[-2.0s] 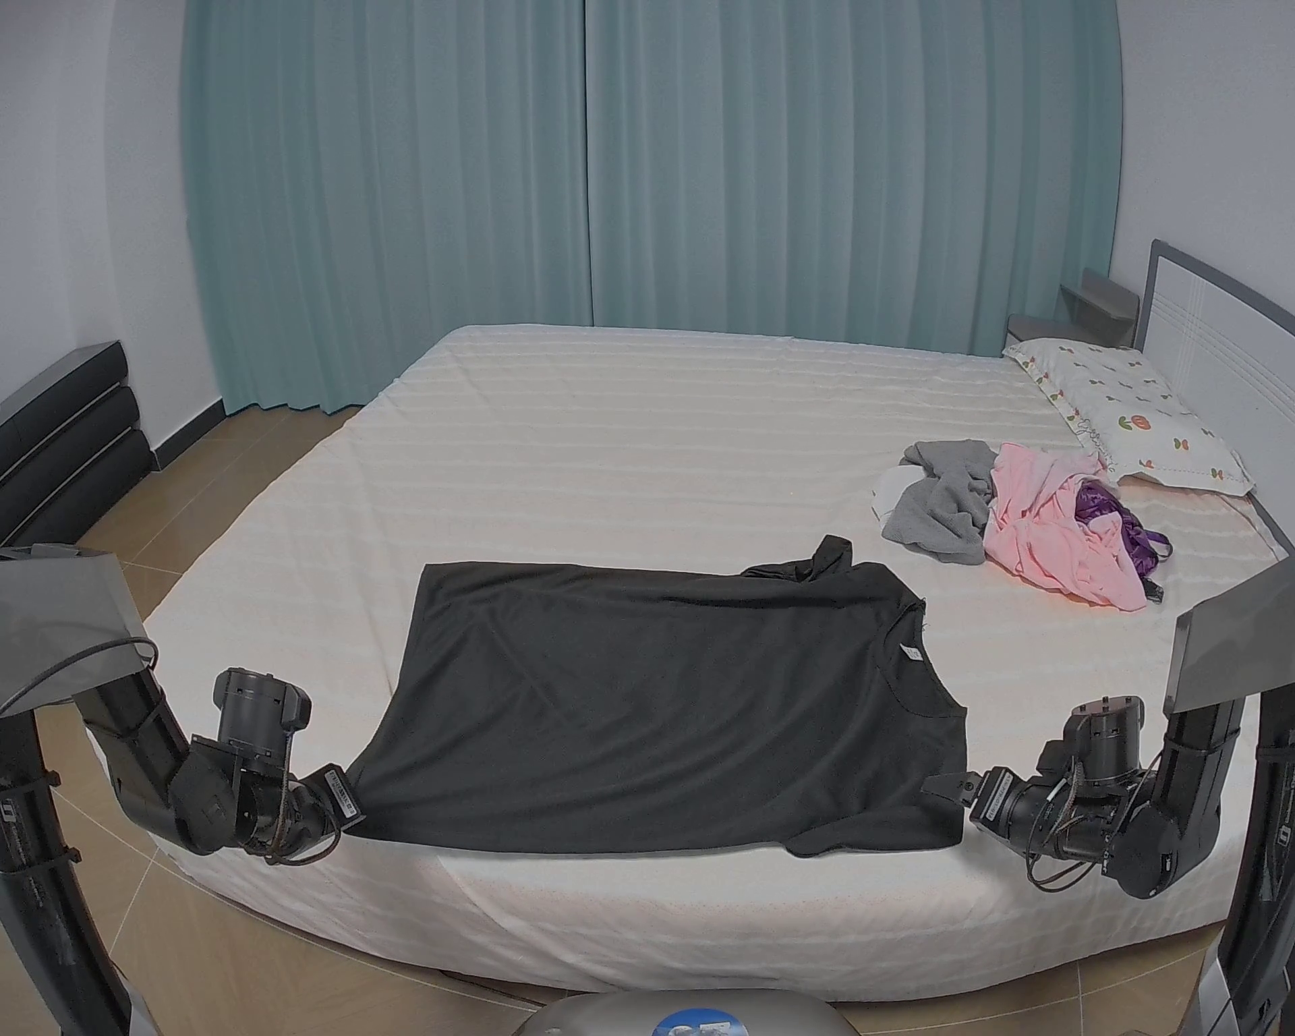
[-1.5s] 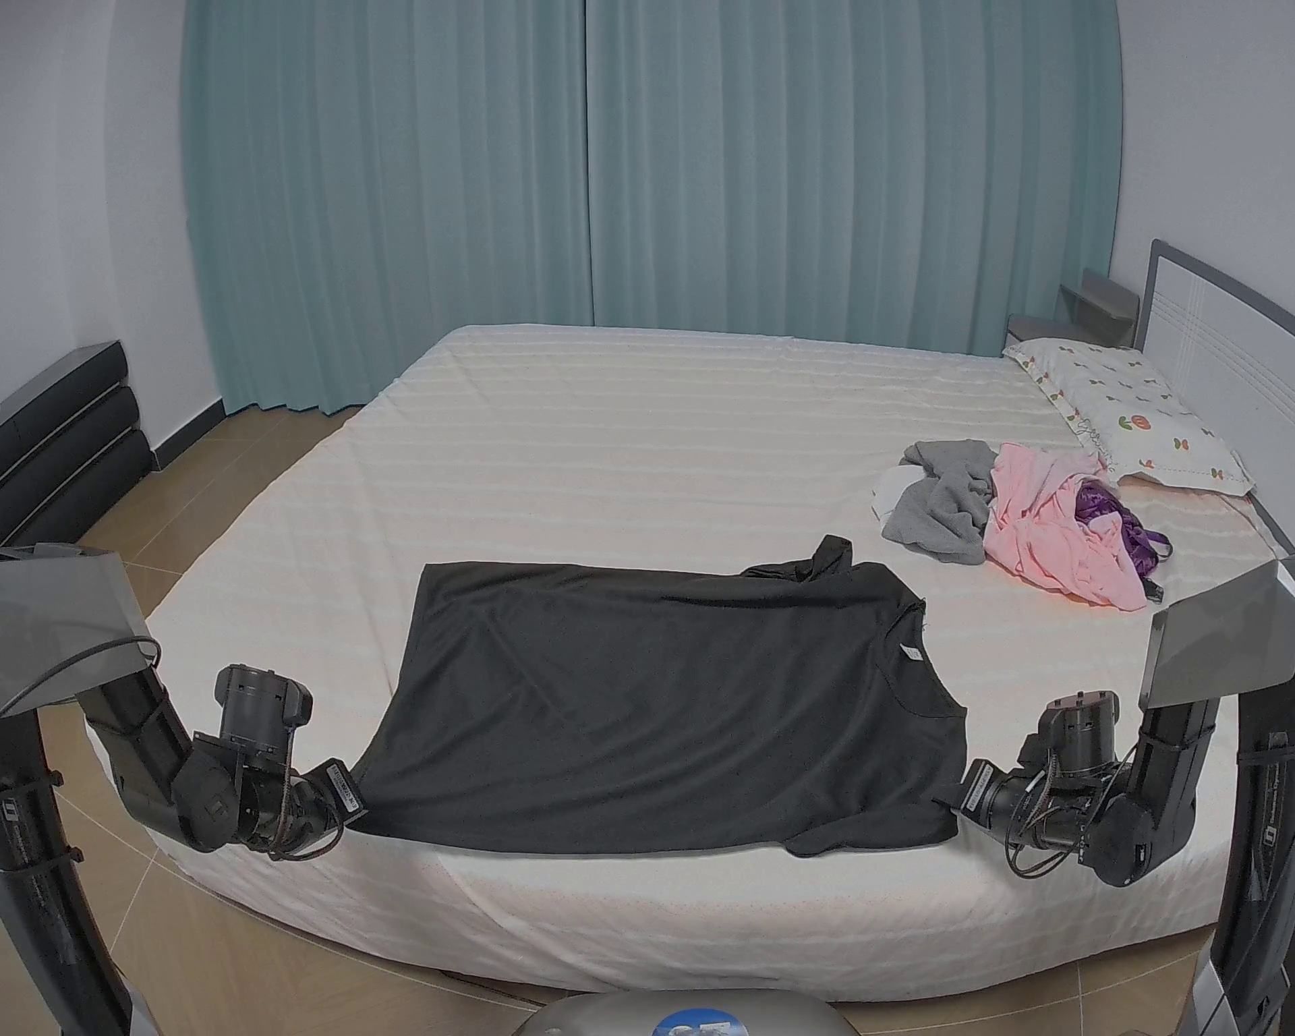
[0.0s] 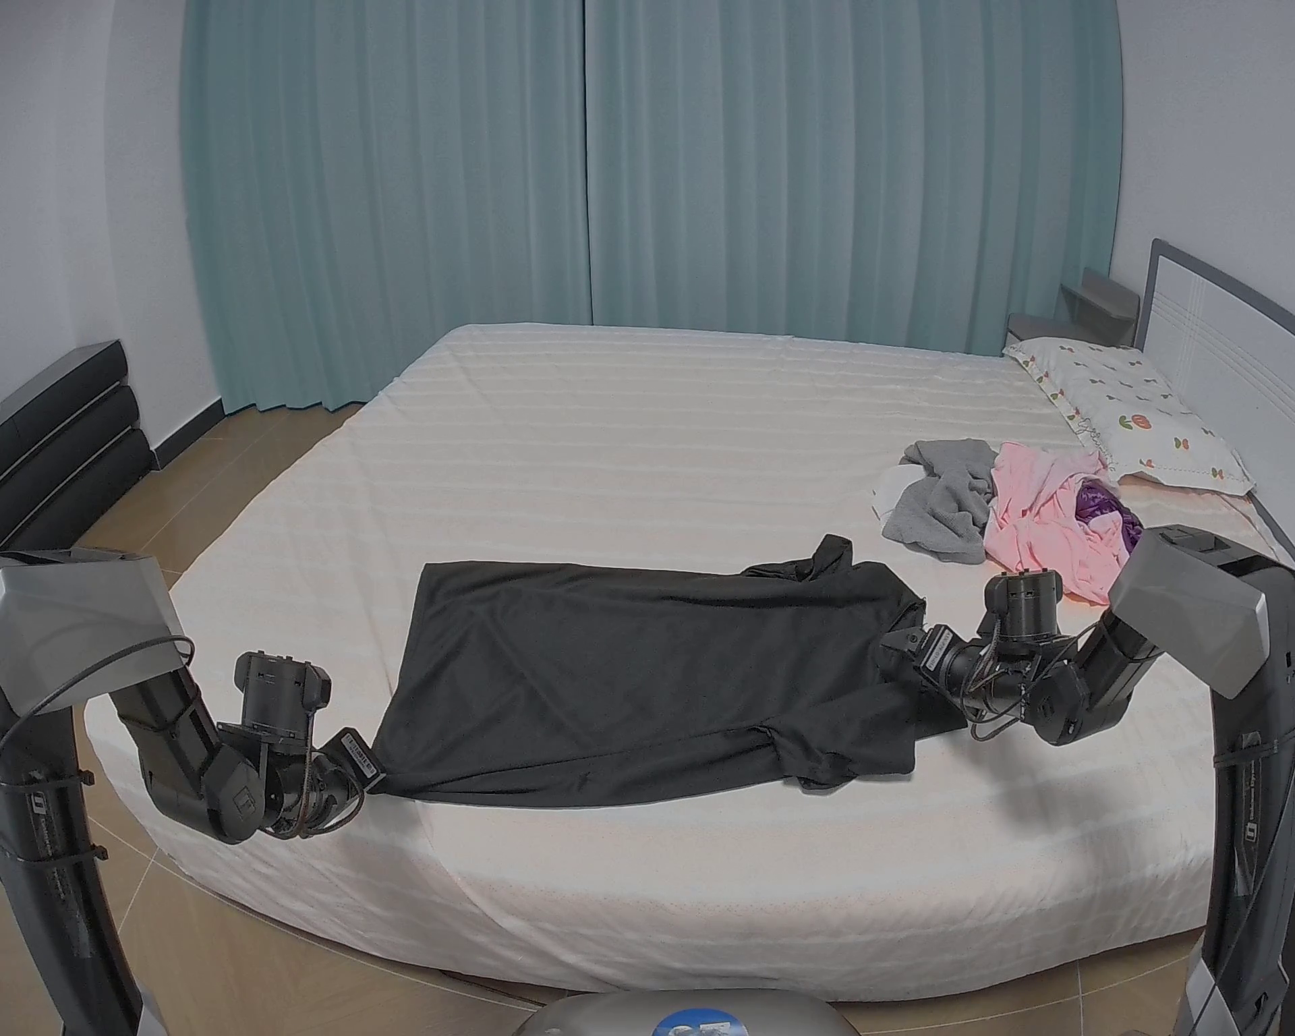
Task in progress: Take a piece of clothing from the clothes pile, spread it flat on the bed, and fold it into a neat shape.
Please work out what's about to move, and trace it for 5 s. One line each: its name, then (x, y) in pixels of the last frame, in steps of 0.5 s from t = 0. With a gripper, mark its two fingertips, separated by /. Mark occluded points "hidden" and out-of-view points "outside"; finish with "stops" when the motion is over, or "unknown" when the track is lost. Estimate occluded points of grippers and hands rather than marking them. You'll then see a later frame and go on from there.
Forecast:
black T-shirt: (666, 680) (666, 680) (666, 680) (671, 691) (677, 701) (682, 712) (682, 716) (682, 720) stops
robot's left gripper: (361, 779)/(364, 775) (360, 780)/(364, 777) (360, 780)/(363, 777) (359, 781)/(363, 778) (350, 784)/(354, 782) (343, 803)/(347, 801) (348, 814)/(353, 812) (350, 818)/(355, 816) (351, 821)/(355, 819) (352, 825)/(356, 823) (331, 839)/(396, 806)
robot's right gripper: (888, 644)/(939, 688) (888, 697)/(945, 739) (860, 730)/(914, 768) (912, 755)/(915, 758) (969, 797)/(972, 800) (986, 852)/(990, 854) (946, 843)/(997, 861) (919, 797)/(980, 822) (969, 816)/(973, 818) (991, 836)/(995, 838) (958, 808)/(1015, 834)

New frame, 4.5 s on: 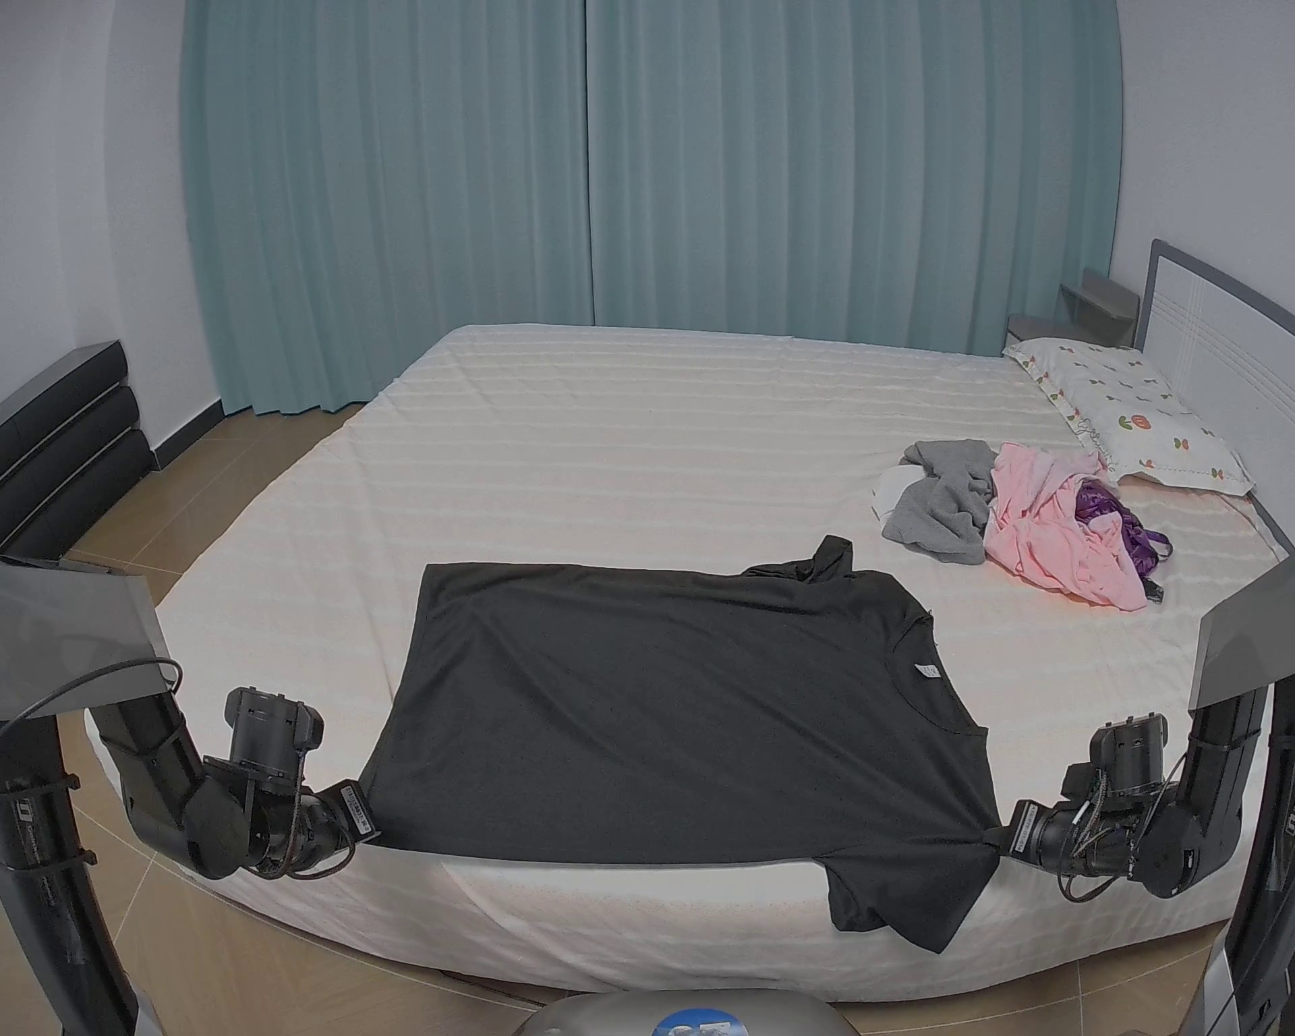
black T-shirt: (688, 724) (688, 726) (688, 726) (703, 728) (711, 732) (695, 743) (685, 764) (684, 788) stops
robot's left gripper: (352, 825)/(356, 823) (331, 839)/(396, 806) (316, 803)/(385, 755) (321, 798)/(388, 748) (343, 802)/(411, 749) (346, 797)/(412, 741) (347, 799)/(413, 743) (347, 787)/(412, 730) (365, 671)/(423, 610) (396, 613)/(448, 558) (397, 628)/(450, 580)
robot's right gripper: (991, 836)/(995, 838) (958, 808)/(1015, 834) (970, 747)/(1019, 793) (978, 740)/(1026, 787) (977, 742)/(1025, 788) (973, 748)/(1022, 793) (969, 752)/(1018, 797) (967, 756)/(1016, 801) (967, 754)/(1015, 800) (957, 758)/(1005, 804) (951, 765)/(1001, 810)

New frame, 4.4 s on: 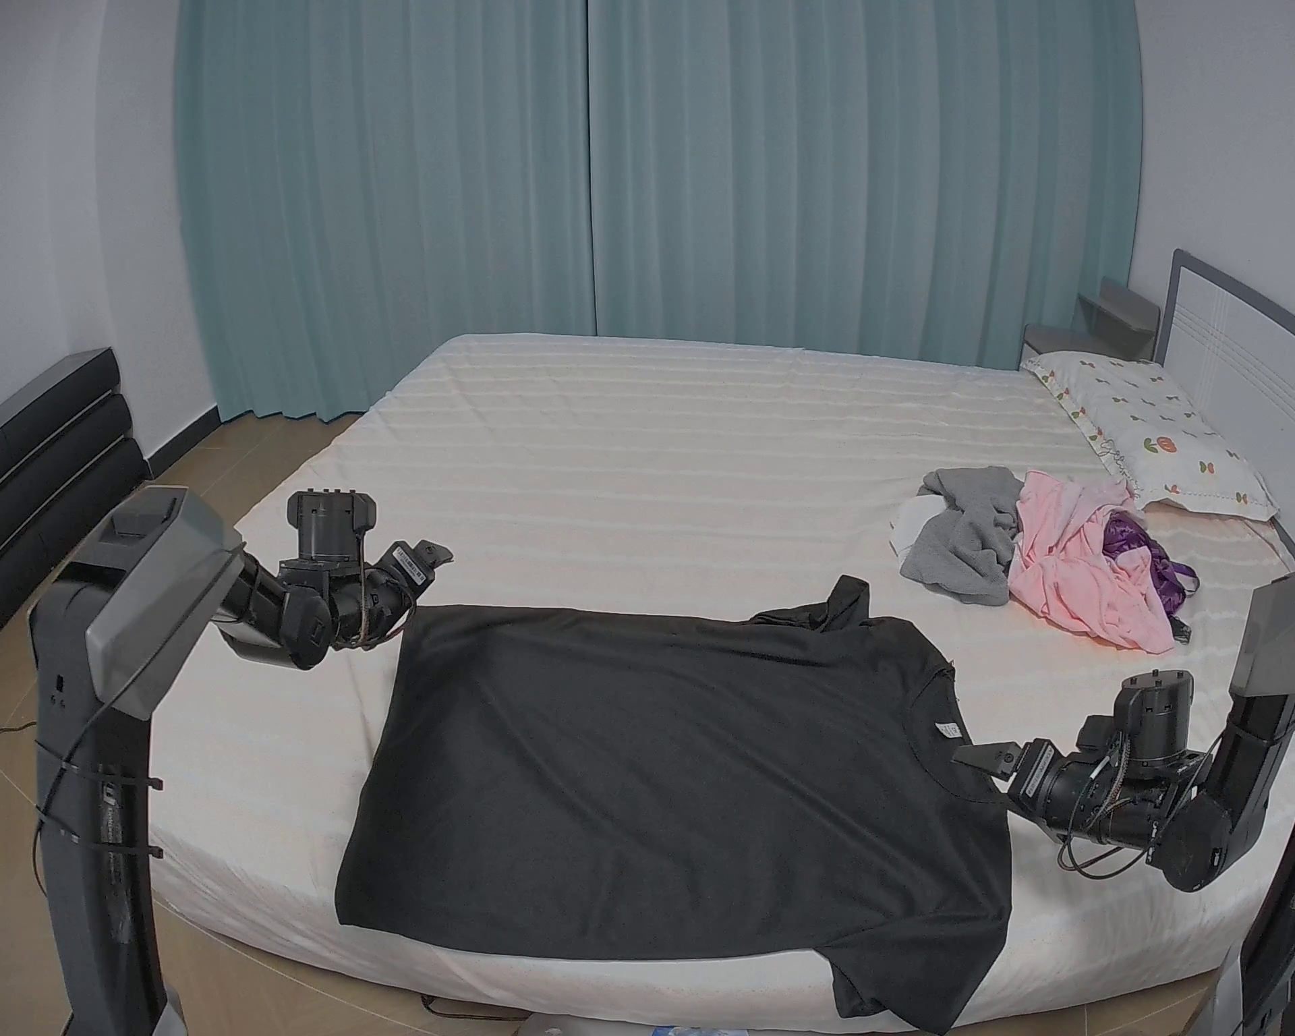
black T-shirt: (684, 793) (683, 792) (682, 792) (682, 789) (682, 789) (682, 789) (682, 788) (683, 780) stops
robot's left gripper: (393, 616)/(445, 558) (397, 627)/(450, 578) (418, 606)/(426, 598) (408, 590)/(411, 587) (405, 584)/(408, 581) (405, 586)/(408, 583) (405, 587)/(408, 584) (401, 582)/(404, 579) (401, 551)/(403, 548) (409, 560)/(411, 558) (416, 573)/(419, 570)
robot's right gripper: (959, 756)/(1008, 802) (951, 765)/(1001, 810) (943, 747)/(992, 792) (896, 628)/(948, 678) (864, 577)/(917, 621) (864, 579)/(916, 618) (895, 618)/(898, 621) (921, 586)/(923, 589) (945, 548)/(947, 551) (933, 563)/(935, 565) (921, 583)/(924, 586)

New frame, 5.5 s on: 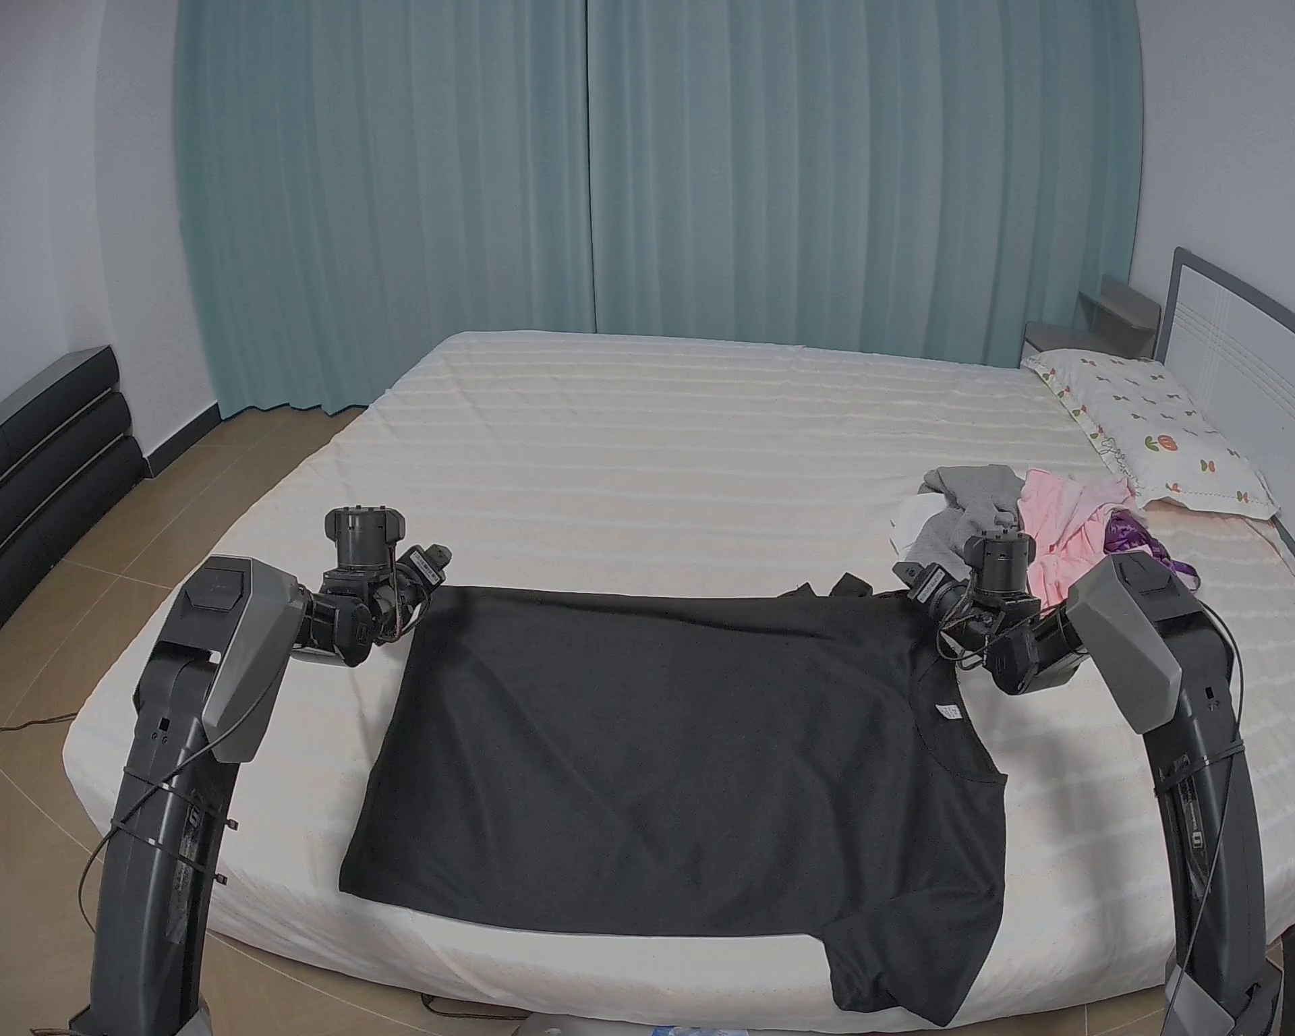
black T-shirt: (686, 775) (686, 775) (686, 775) (686, 775) (686, 763) (687, 744) (688, 732) stops
robot's left gripper: (393, 602)/(444, 554) (364, 621)/(416, 569) (325, 707)/(379, 646) (326, 787)/(379, 722) (332, 811)/(387, 748) (337, 814)/(391, 750) (345, 824)/(400, 764) (350, 845)/(417, 801) (378, 833)/(411, 813) (375, 828)/(379, 826) (367, 824)/(371, 821)
robot's right gripper: (901, 571)/(947, 613) (921, 582)/(969, 630) (942, 659)/(994, 707) (949, 745)/(998, 794) (945, 780)/(996, 826) (944, 784)/(995, 830) (939, 792)/(991, 837) (938, 796)/(989, 842) (938, 795)/(988, 841) (936, 804)/(987, 848) (937, 810)/(989, 854)

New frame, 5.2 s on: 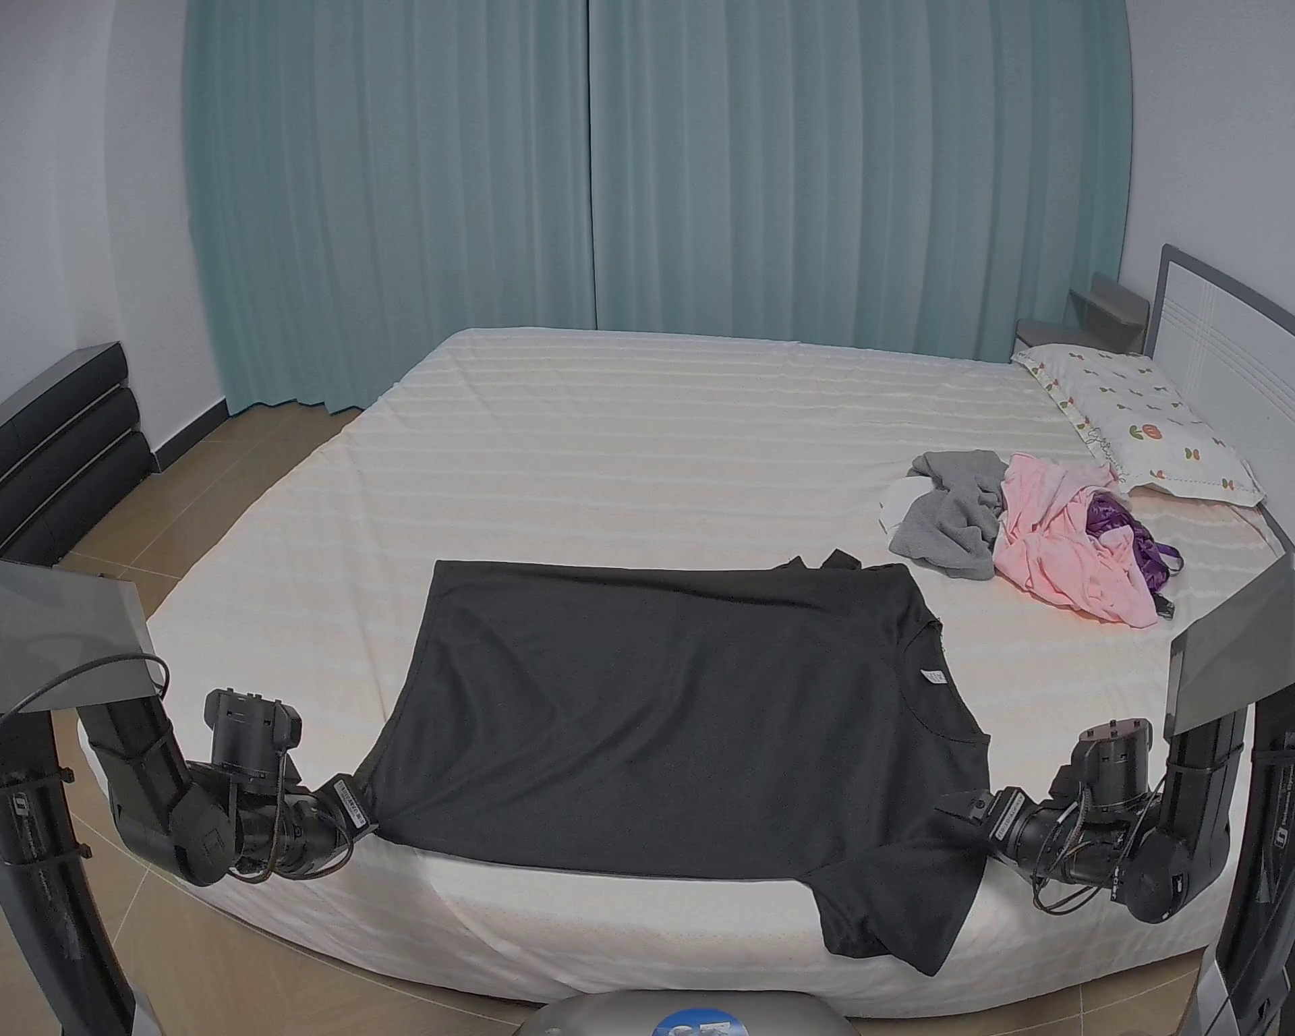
robot's right gripper: (940, 805)/(991, 849) (948, 794)/(983, 826) (971, 761)/(973, 764) (951, 740)/(967, 755) (948, 759)/(994, 799) (926, 824)/(977, 853) (924, 820)/(961, 839) (960, 835)/(963, 837) (996, 820)/(999, 821) (1005, 853)/(1008, 854) (1019, 882)/(1022, 882)

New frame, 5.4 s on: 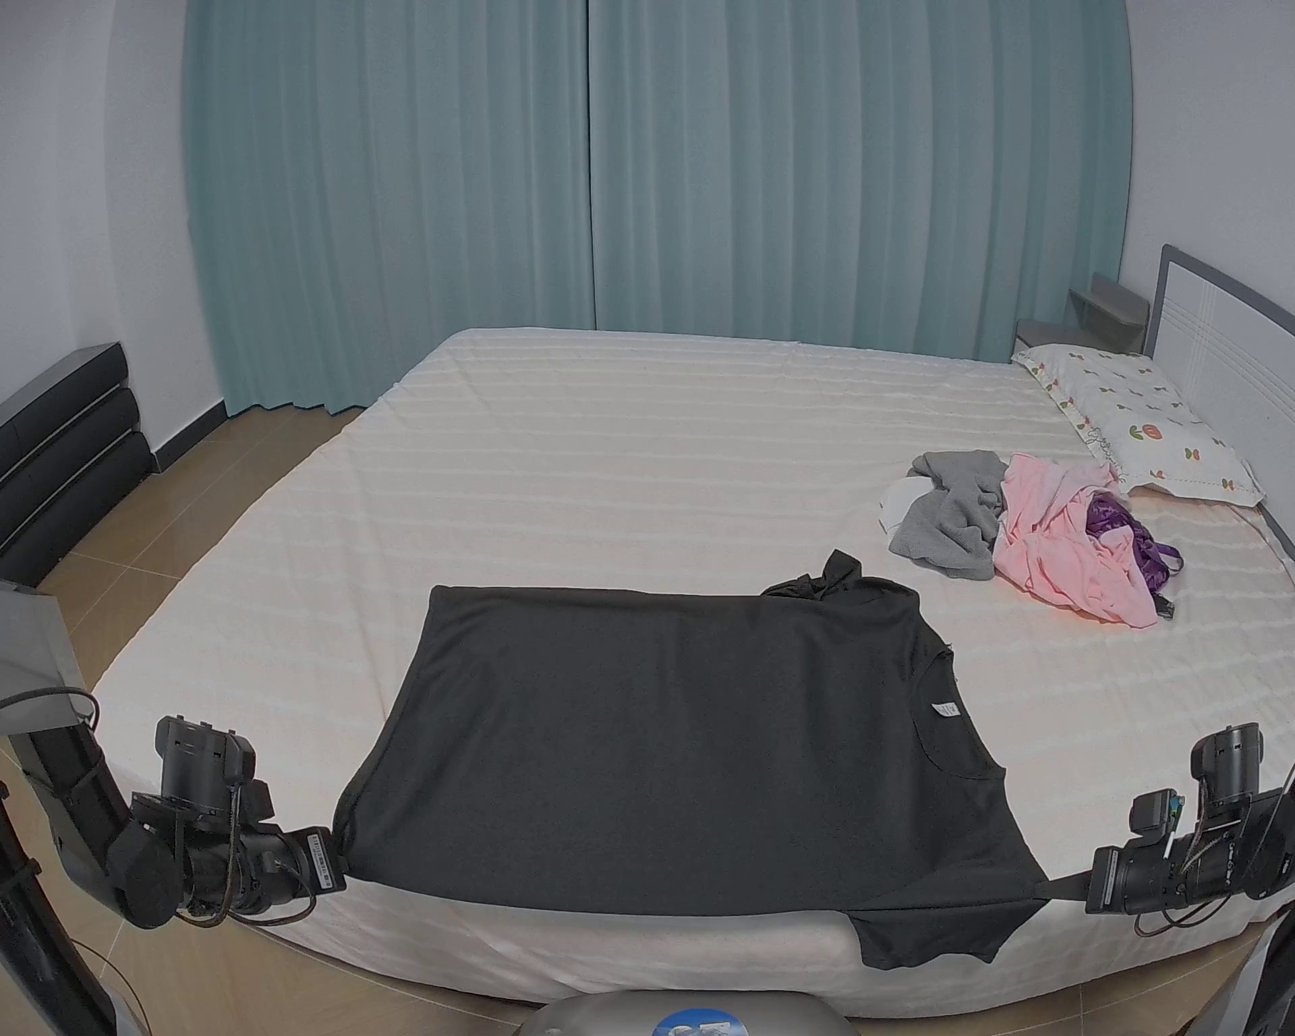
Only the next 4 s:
black T-shirt: (694, 759) (696, 774) (696, 777) (696, 785) (696, 776) (694, 752) (693, 744) stops
robot's left gripper: (336, 862)/(341, 861) (326, 883)/(330, 882) (321, 887)/(326, 887) (316, 899)/(320, 899) (315, 873)/(320, 873) (328, 814)/(332, 813) (328, 799)/(333, 798) (339, 759)/(343, 757) (364, 740)/(368, 738)
robot's right gripper: (1037, 892)/(1040, 892) (1051, 895)/(1054, 895) (1056, 896)/(1059, 896) (1062, 898)/(1064, 898) (1063, 889)/(1066, 889) (1055, 833)/(1057, 833) (1045, 824)/(1048, 825) (1038, 783)/(1041, 784) (1012, 751)/(1016, 752)

